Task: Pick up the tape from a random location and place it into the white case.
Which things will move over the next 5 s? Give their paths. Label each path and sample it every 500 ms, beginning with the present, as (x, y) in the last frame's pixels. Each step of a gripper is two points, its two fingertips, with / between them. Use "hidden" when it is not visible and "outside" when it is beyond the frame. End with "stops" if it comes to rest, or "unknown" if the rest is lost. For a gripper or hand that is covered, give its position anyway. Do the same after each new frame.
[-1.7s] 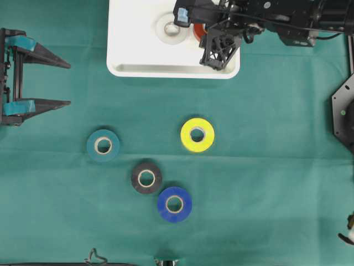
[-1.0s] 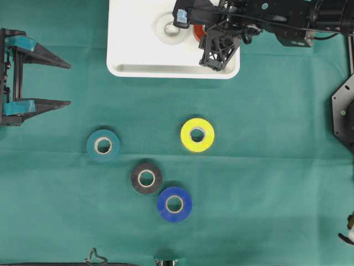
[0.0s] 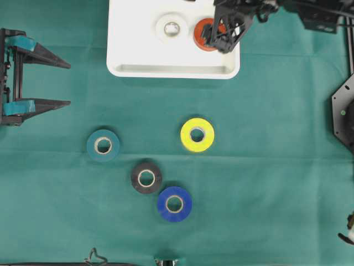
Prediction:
robot's left gripper: (70, 64)/(69, 107) (70, 64)/(69, 108) (70, 65)/(69, 108) (70, 64)/(69, 107) (70, 64)/(69, 107) (70, 64)/(69, 107) (70, 64)/(69, 107) (70, 64)/(69, 107) (71, 86)/(63, 129) (67, 106)/(54, 149) (74, 109)/(59, 153)
robot's right gripper: (199, 35)/(216, 1) (207, 23)/outside (195, 51)/(210, 14) (189, 80)/(200, 42) (229, 79)/(241, 40) (274, 88)/(280, 49) (270, 100)/(274, 63) stops

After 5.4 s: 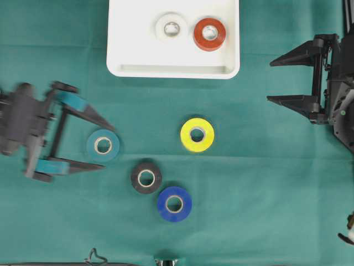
robot's left gripper: (113, 126)/(98, 170) (185, 154)/(170, 200) (199, 169)/(183, 214) (191, 175)/(174, 218) (188, 175)/(171, 218) (187, 175)/(170, 218) (189, 177)/(173, 217) (186, 178)/(172, 213) (184, 178)/(170, 211) (177, 189)/(174, 197) (177, 189)/(174, 197)

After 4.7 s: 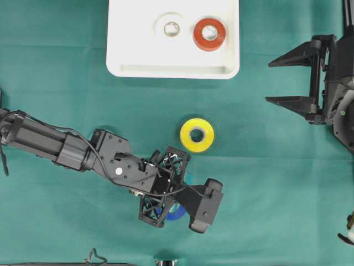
blue tape roll: (171, 203) (171, 202) (170, 205) (170, 209) (166, 210) (158, 211) (158, 211) (158, 210) (174, 154) (178, 82) (174, 33)
robot's left gripper: (177, 189)/(174, 197) (177, 189)/(174, 197) (177, 189)/(173, 198) (175, 191)/(171, 200) (176, 191)/(172, 202) (169, 188)/(164, 200) (169, 189)/(164, 200) (168, 189)/(163, 200) (180, 142)/(177, 153) (180, 60)/(180, 71) (170, 1)/(172, 11)

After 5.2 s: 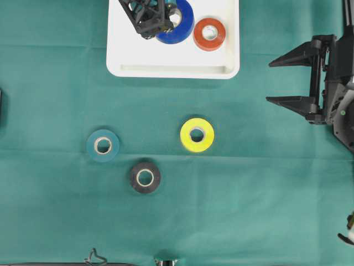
blue tape roll: (172, 22) (159, 20) (146, 19) (141, 29) (138, 41) (138, 47) (139, 49) (141, 52) stops
robot's left gripper: outside/(172, 10) outside/(150, 7) outside/(144, 8) (142, 3)/(144, 13) (135, 29)/(137, 37) (134, 29)/(137, 36) (132, 20)/(141, 46) (132, 15)/(144, 49) (134, 14)/(144, 51) (143, 40)/(149, 78) (152, 77)/(150, 117)

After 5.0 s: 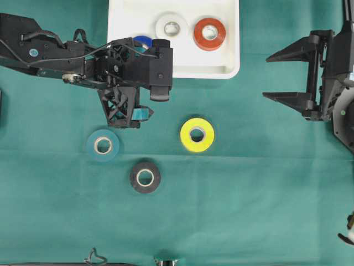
robot's left gripper: (152, 77)/(150, 117) (153, 79)/(150, 121) (143, 78)/(139, 124) (131, 73)/(126, 121) (127, 72)/(122, 121) (117, 70)/(113, 119) (105, 67)/(100, 117) (105, 68)/(100, 117) (106, 68)/(101, 117) (111, 70)/(106, 119) (111, 70)/(106, 119)
robot's right gripper: (265, 97)/(269, 59) (257, 96)/(261, 57) (242, 96)/(243, 53) (232, 98)/(231, 53) (232, 97)/(232, 53) (238, 100)/(236, 54) (246, 103)/(245, 58) (250, 104)/(249, 59) (250, 104)/(249, 59) (250, 105)/(248, 60) (248, 106)/(246, 61)

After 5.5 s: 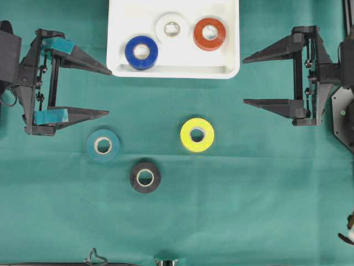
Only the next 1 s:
robot's left gripper: (112, 70)/(107, 118) (111, 67)/(107, 116) (122, 68)/(118, 116)

